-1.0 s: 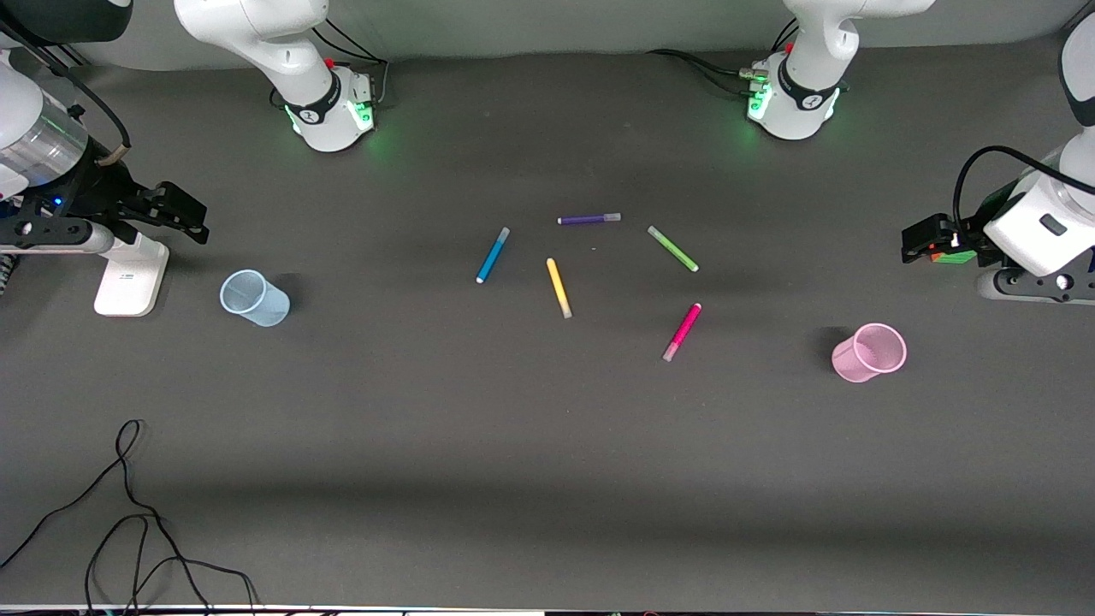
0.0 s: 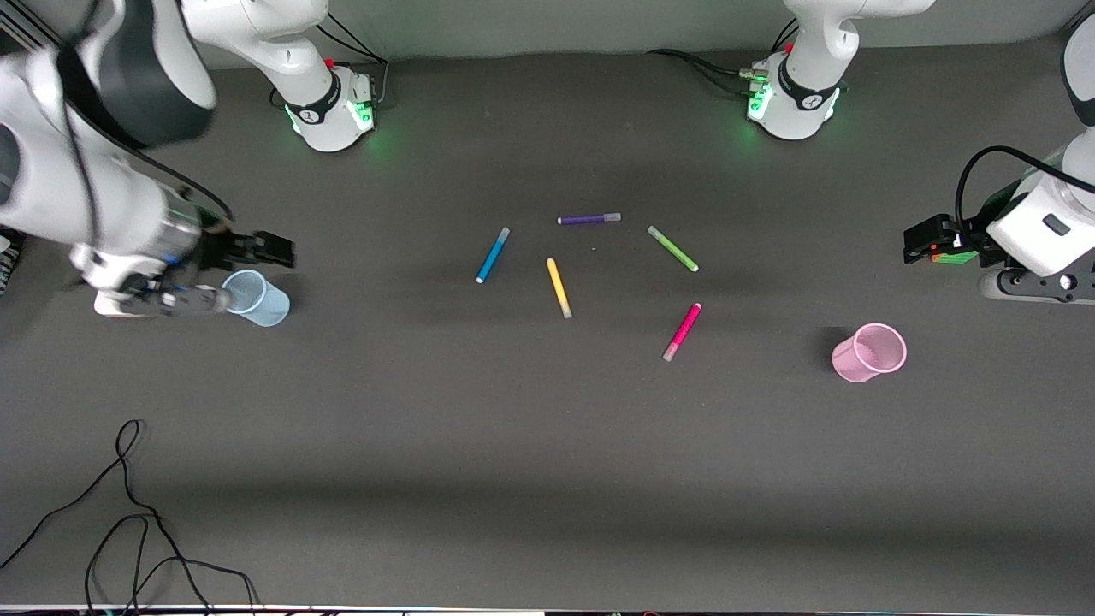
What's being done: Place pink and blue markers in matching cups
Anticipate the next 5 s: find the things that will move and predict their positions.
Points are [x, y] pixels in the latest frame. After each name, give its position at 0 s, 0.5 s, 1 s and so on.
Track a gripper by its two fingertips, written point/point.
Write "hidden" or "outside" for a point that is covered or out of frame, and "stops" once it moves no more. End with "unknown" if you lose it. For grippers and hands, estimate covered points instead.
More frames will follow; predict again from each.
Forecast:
blue marker: [493, 255] [493, 255] [493, 255] [493, 255] [492, 255] [491, 252] [490, 250] [384, 260] [255, 278] [213, 294] [228, 298]
pink marker: [683, 332] [683, 332] [683, 332] [683, 332] [683, 332] [683, 332] [683, 332] [683, 332] [683, 332] [685, 333] [728, 328]
robot's left gripper: [908, 257]/[978, 261] [897, 256]/[966, 261] [816, 244]/[883, 250] [755, 236]/[817, 244] [740, 243]/[801, 253] [706, 265]/[759, 285] [691, 288]/[734, 312] [675, 303]/[713, 327] [675, 308]/[708, 328] [687, 318]/[695, 322] [718, 310]/[726, 314]
robot's right gripper: [233, 264]/[289, 261] [368, 251]/[418, 261] [440, 265]/[481, 281] [456, 266]/[493, 283] [461, 267]/[492, 282] [477, 273]/[485, 276] [476, 270]/[483, 274] [388, 272]/[396, 275] [235, 299]/[245, 300] [176, 314]/[186, 313] [212, 314]/[221, 313]

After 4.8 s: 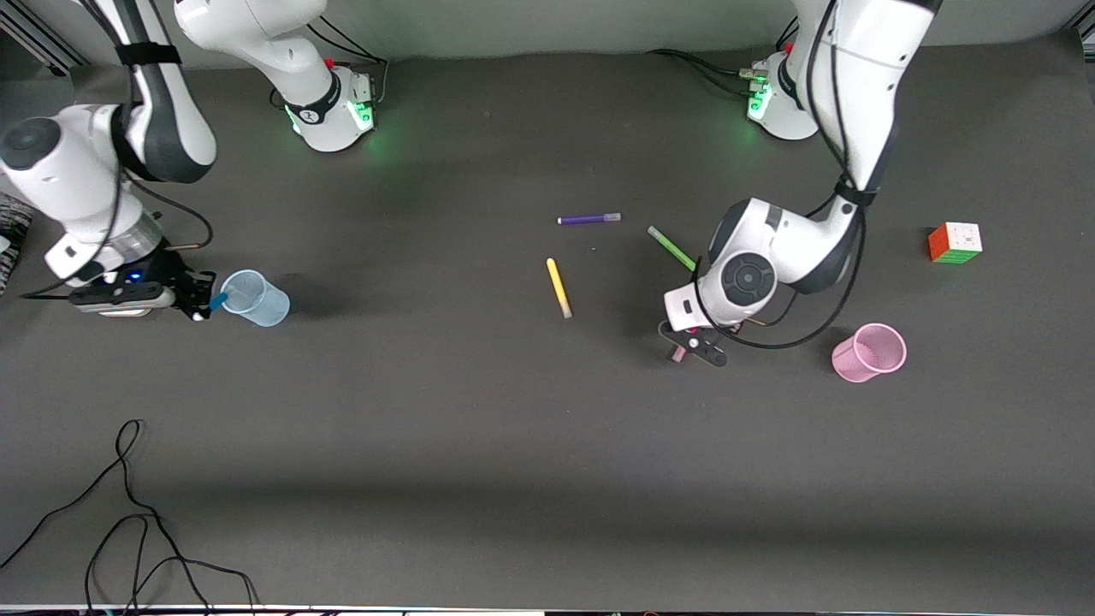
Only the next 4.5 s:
blue marker: [221, 298] [238, 299] [246, 300] stops
pink marker: [690, 335] [779, 318] [845, 302] [908, 289] [889, 316] [871, 342] stops
robot's left gripper: [694, 315]/[701, 319] [782, 286]/[791, 289] [894, 258]/[905, 259] [904, 267]/[915, 268] [884, 295]/[894, 296] [873, 307]/[897, 308] [880, 326]/[935, 328] [917, 318]/[981, 320] [932, 284]/[1001, 285] [904, 263]/[973, 263]
robot's right gripper: [197, 316]/[207, 315] [215, 313]/[224, 313] [204, 311]/[239, 309] [186, 303]/[235, 300] [170, 278]/[226, 272] [134, 251]/[198, 245] [141, 268]/[203, 263] [148, 275]/[210, 274] [150, 274]/[211, 273] [162, 273]/[224, 270]

